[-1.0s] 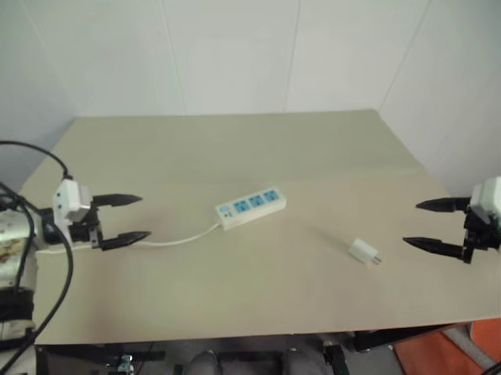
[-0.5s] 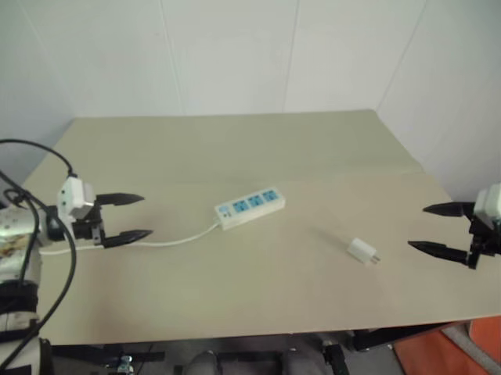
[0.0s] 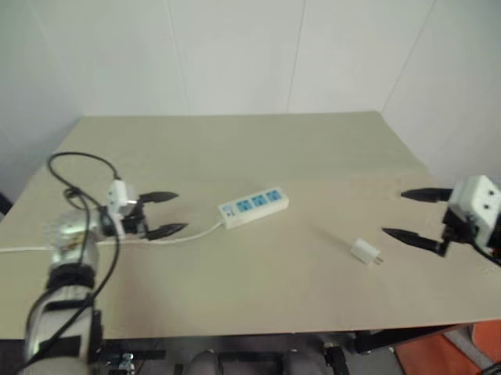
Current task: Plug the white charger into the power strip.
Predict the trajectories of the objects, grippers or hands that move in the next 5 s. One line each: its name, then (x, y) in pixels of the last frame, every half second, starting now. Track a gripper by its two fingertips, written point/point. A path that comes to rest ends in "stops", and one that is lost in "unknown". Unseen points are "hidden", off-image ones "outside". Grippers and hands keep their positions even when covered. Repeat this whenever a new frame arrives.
white power strip with blue sockets: (254, 208) (257, 208) (257, 208) (260, 207) (268, 216) (273, 245) (273, 245) (274, 244) (276, 245) (281, 249) (282, 250)
left gripper: (179, 195)/(189, 224) (218, 198)/(228, 222) (225, 201)/(238, 221) (229, 205)/(244, 224) (236, 213)/(249, 233) (241, 230)/(245, 259) (247, 229)/(249, 257) (247, 229)/(249, 255) (249, 230)/(252, 256) (253, 232)/(256, 259) (254, 233)/(256, 260)
right gripper: (400, 194)/(381, 229) (323, 179)/(302, 210) (324, 178)/(301, 208) (325, 184)/(301, 212) (324, 184)/(300, 211) (319, 188)/(295, 214) (320, 189)/(296, 216) (350, 188)/(327, 213) (368, 206)/(350, 230) (369, 232)/(353, 254) (369, 239)/(354, 257)

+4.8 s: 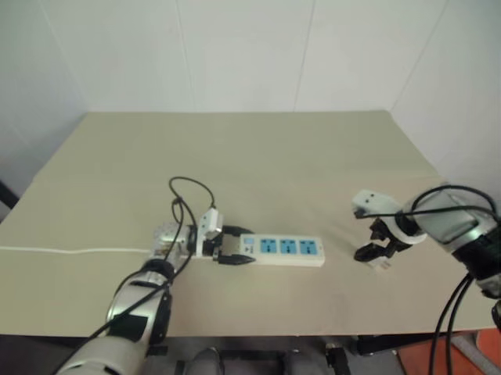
white power strip with blue sockets: (282, 250) (282, 250) (278, 250) (275, 250) (270, 250) stops
white charger: (373, 256) (373, 256) (335, 244) (297, 232) (261, 229) (258, 230) (257, 233) (259, 235) stops
left gripper: (254, 233)/(256, 260) (254, 233)/(256, 260) (250, 233)/(253, 260) (247, 234)/(250, 261) (242, 234)/(247, 261) stops
right gripper: (370, 237)/(354, 258) (368, 241)/(355, 256) (331, 230)/(320, 244) (294, 219)/(286, 231) (258, 217)/(253, 228) (254, 218)/(249, 229) (254, 221)/(248, 233) (256, 224)/(251, 236) (256, 225)/(252, 237) (258, 226)/(254, 240) (266, 224)/(265, 248)

